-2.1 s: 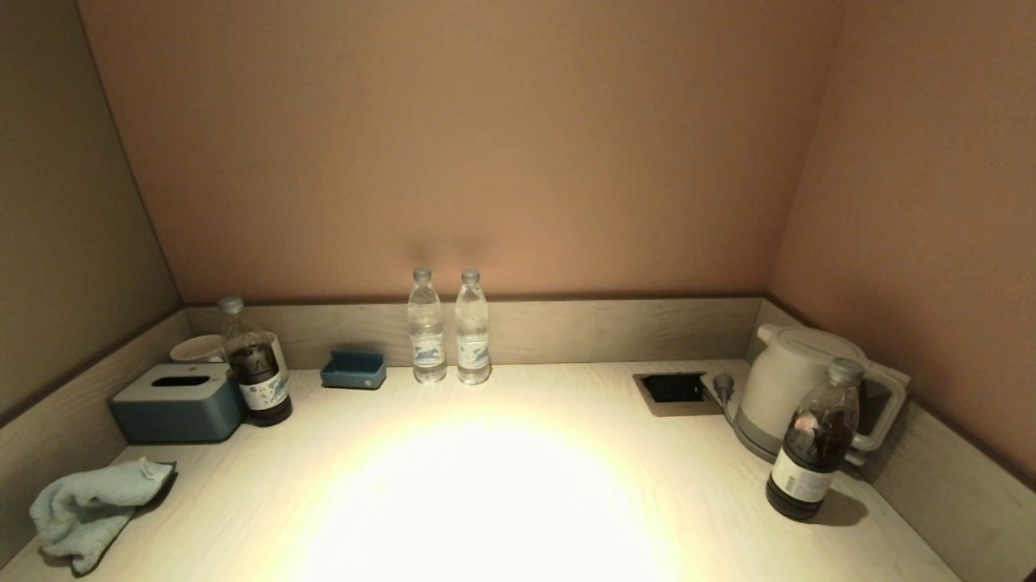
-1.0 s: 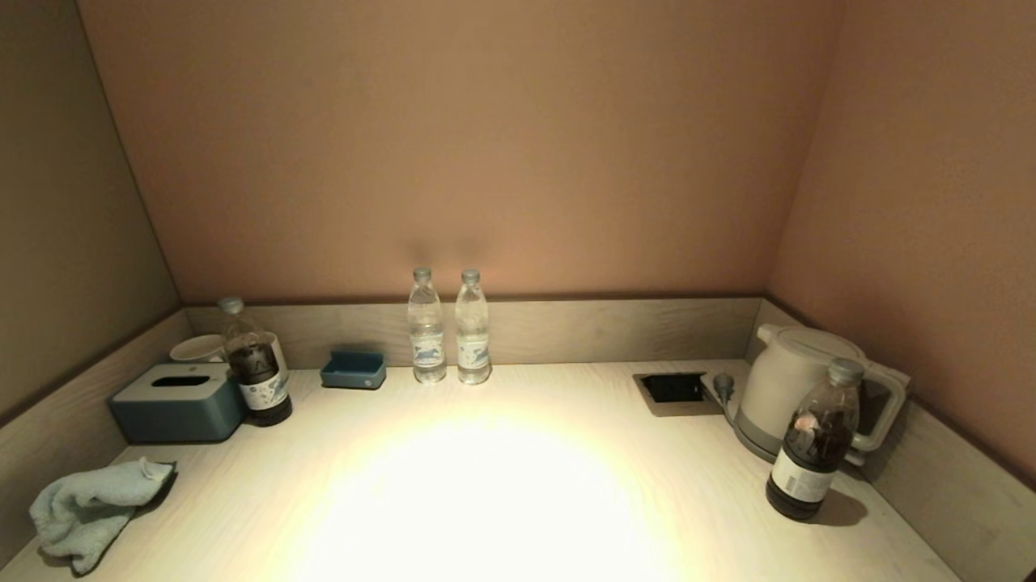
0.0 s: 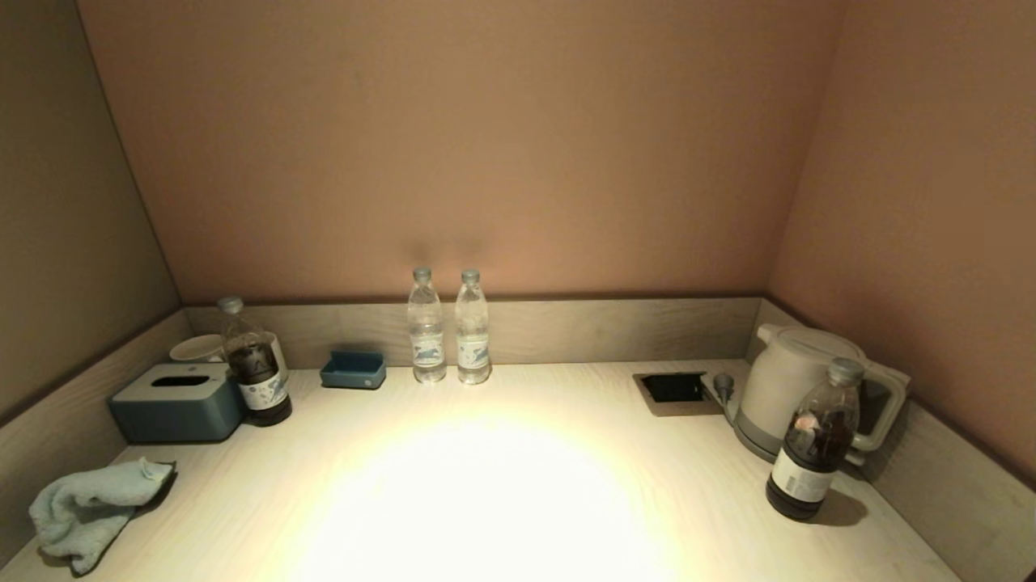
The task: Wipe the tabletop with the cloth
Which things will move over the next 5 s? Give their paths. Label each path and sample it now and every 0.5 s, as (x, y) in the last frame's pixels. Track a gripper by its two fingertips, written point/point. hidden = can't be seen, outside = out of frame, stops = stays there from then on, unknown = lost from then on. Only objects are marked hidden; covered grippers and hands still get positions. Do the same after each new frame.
light blue cloth: (96, 508) (96, 508) (96, 508) (96, 508) (96, 508) (96, 508) (96, 508) (97, 506) (100, 501) (104, 494) (137, 460)
robot's left gripper: outside (9, 501)/(12, 500) (49, 496)/(53, 495) (65, 484)/(69, 483) (59, 481)/(62, 479) (58, 484)/(99, 467) (51, 490)/(125, 461) (59, 511)/(144, 478) (76, 513)/(151, 483) (111, 495)/(114, 494) (123, 451)/(126, 449)

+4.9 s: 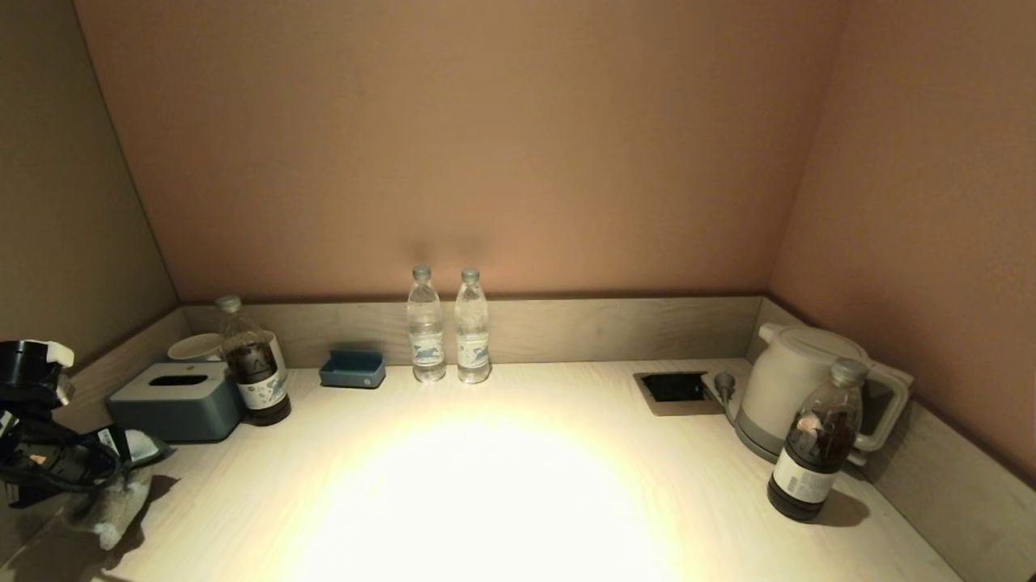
light blue cloth: (113, 480) (207, 419) (318, 417) (361, 444) (404, 471) (443, 495) (475, 496) (505, 484) (521, 493) (512, 514) (477, 516)
robot's left gripper: (112, 471)/(115, 469) (177, 401)/(180, 399) (309, 402)/(312, 402) (372, 431)/(375, 431) (410, 457)/(413, 457) (441, 481)/(444, 481) (475, 476)/(478, 476) (516, 471)/(519, 471) (529, 495)/(532, 495) (519, 516)/(522, 517) (492, 532)/(495, 533)

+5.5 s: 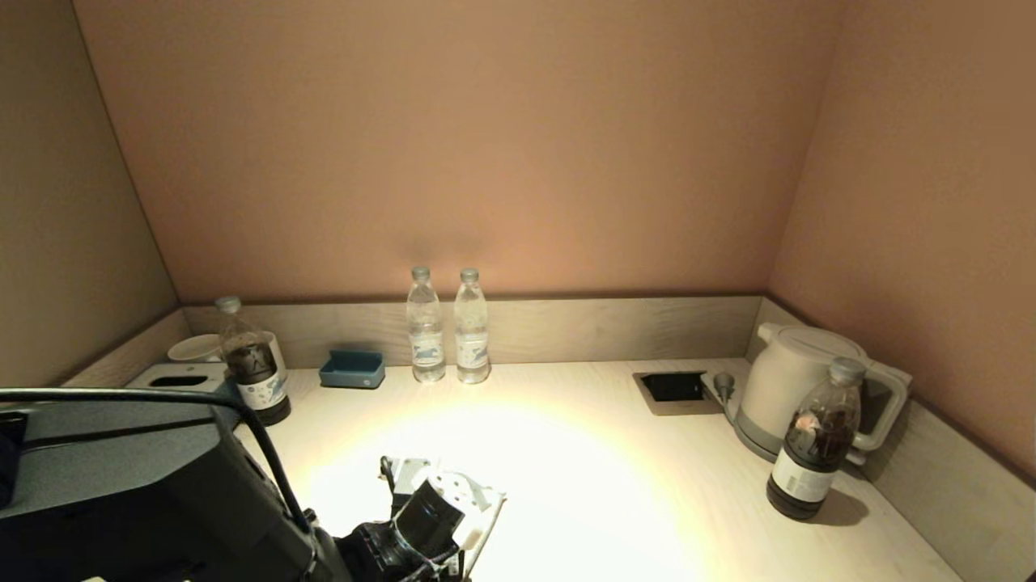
light blue cloth: (437, 516) (416, 496) (396, 476) (394, 478) (429, 524) (411, 536) (345, 502) (347, 461) (401, 458) (476, 497) (478, 531)
robot's left gripper: (432, 521)/(435, 521) (382, 498)/(386, 497) (365, 473)/(368, 472) (397, 472)/(399, 471) (454, 528)/(457, 529) (395, 555)/(398, 556) (323, 515)/(326, 515) (325, 463)/(328, 462) (394, 454)/(396, 454) (472, 490)/(475, 490) (471, 530)/(474, 531)

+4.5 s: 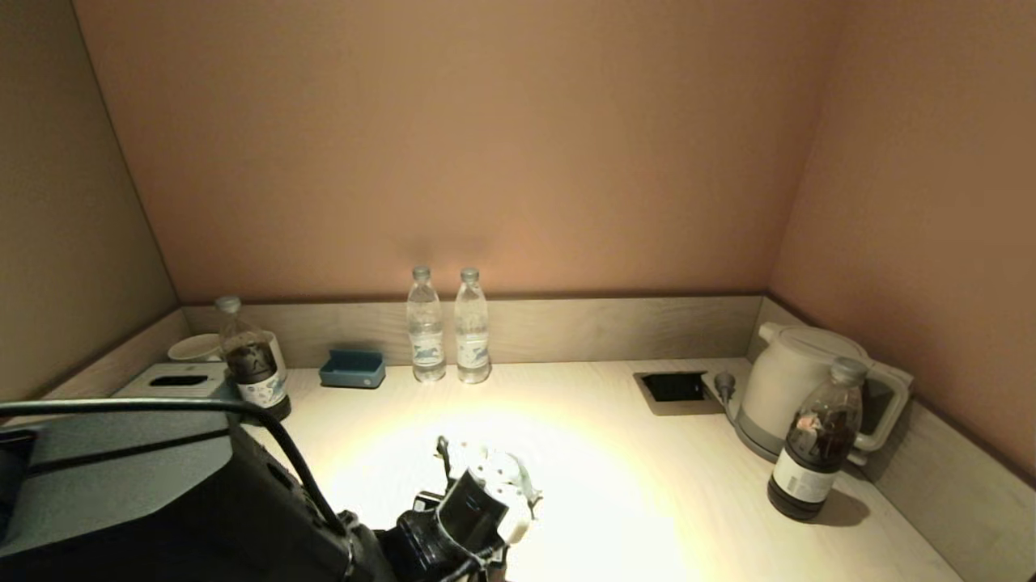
light blue cloth: (481, 500) (478, 533) (390, 503) (308, 457) (264, 420) (190, 405) (100, 418) (114, 430) (94, 420) (86, 433) (83, 440)
robot's left gripper: (478, 494)/(481, 494) (467, 531)/(470, 532) (374, 501)/(377, 501) (294, 463)/(297, 463) (269, 408)/(272, 408) (189, 355)/(194, 355) (66, 408)/(71, 408) (85, 414)/(89, 413) (62, 398)/(66, 397) (49, 421)/(53, 420) (55, 419)/(59, 419)

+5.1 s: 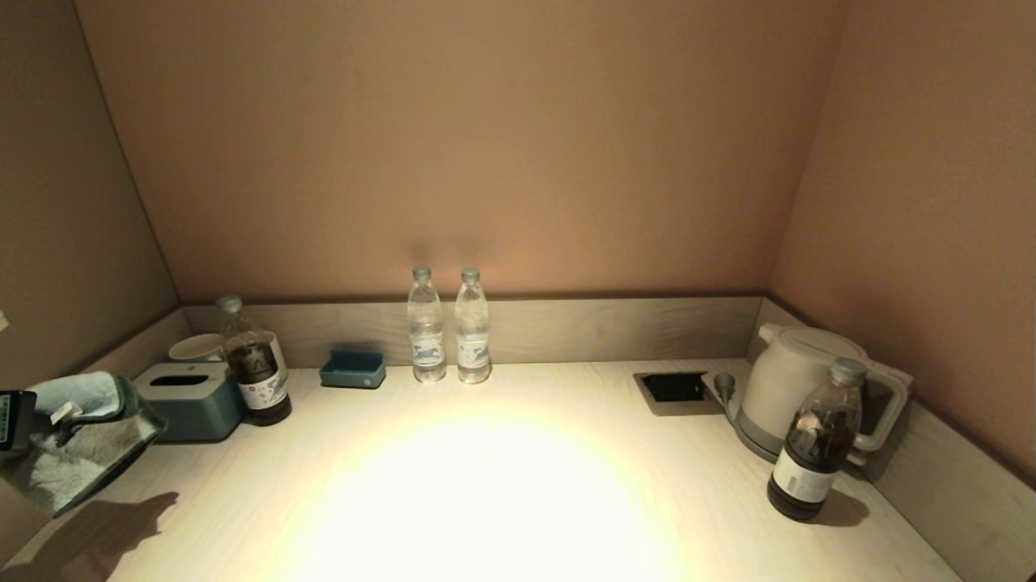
light blue cloth: (81, 438) (72, 465) (81, 474) (84, 485) (83, 489) (83, 492) (82, 496) (79, 506) (79, 516) stops
robot's left gripper: (56, 419)/(59, 419) (51, 445)/(55, 445) (67, 454)/(71, 454) (75, 463)/(78, 463) (76, 465)/(79, 465) (73, 469)/(77, 469) (73, 473)/(77, 472) (57, 479)/(94, 475) (31, 456)/(102, 448) (42, 434)/(125, 429) (75, 400)/(114, 395)

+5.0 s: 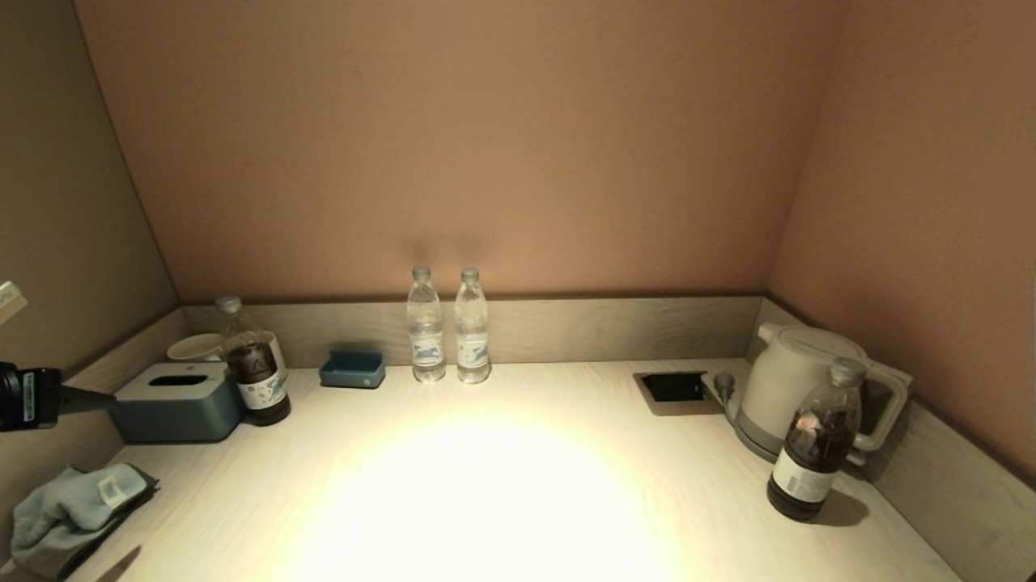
robot's left gripper: (75, 400)/(114, 395) (27, 328)/(29, 327) outside outside outside outside outside outside outside outside outside

